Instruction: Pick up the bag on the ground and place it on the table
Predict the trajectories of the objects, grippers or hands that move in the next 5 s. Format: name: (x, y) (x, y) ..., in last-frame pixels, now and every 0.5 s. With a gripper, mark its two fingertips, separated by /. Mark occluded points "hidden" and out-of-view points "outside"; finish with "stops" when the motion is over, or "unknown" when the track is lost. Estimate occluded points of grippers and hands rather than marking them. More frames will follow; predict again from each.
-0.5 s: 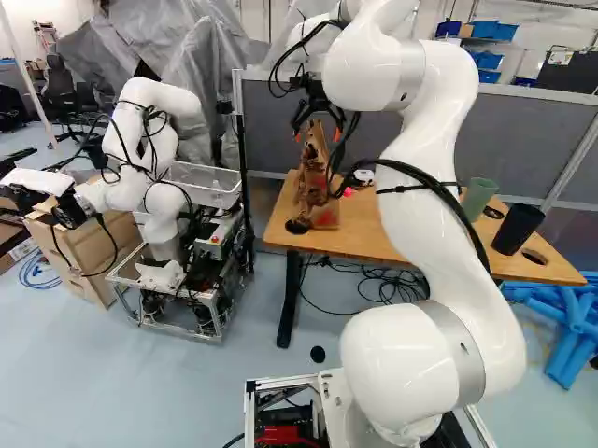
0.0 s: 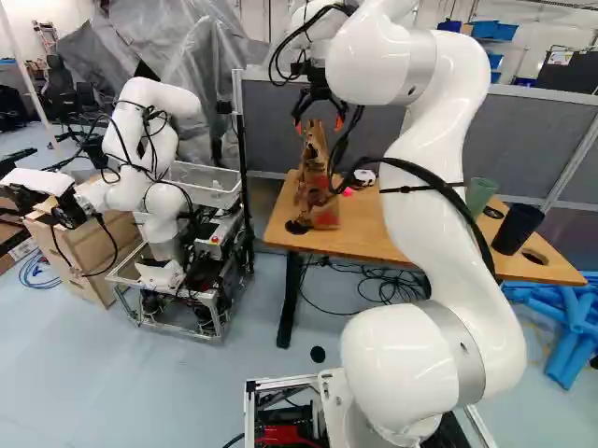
robot's right gripper: (301, 138)/(335, 136) (301, 136)/(336, 135) (301, 136)/(336, 135) (301, 136)/(336, 135) (301, 136)/(336, 135) (301, 137)/(335, 135) (300, 139)/(335, 137) (299, 142)/(333, 141) (299, 148)/(332, 147) (298, 156)/(331, 155) (299, 166)/(333, 165)

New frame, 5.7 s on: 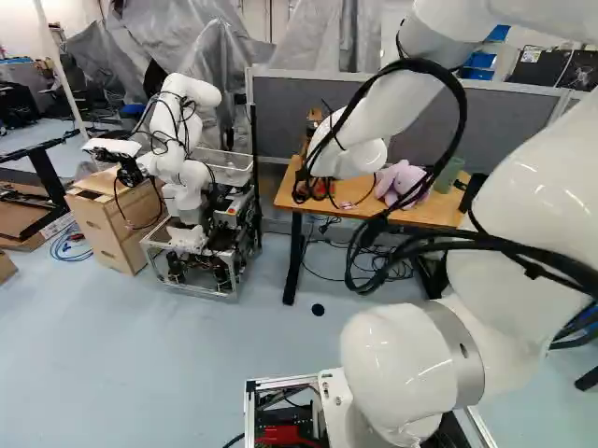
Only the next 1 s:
robot's right gripper: (302, 182)/(337, 181) (304, 192)/(342, 191) (307, 200)/(346, 199)

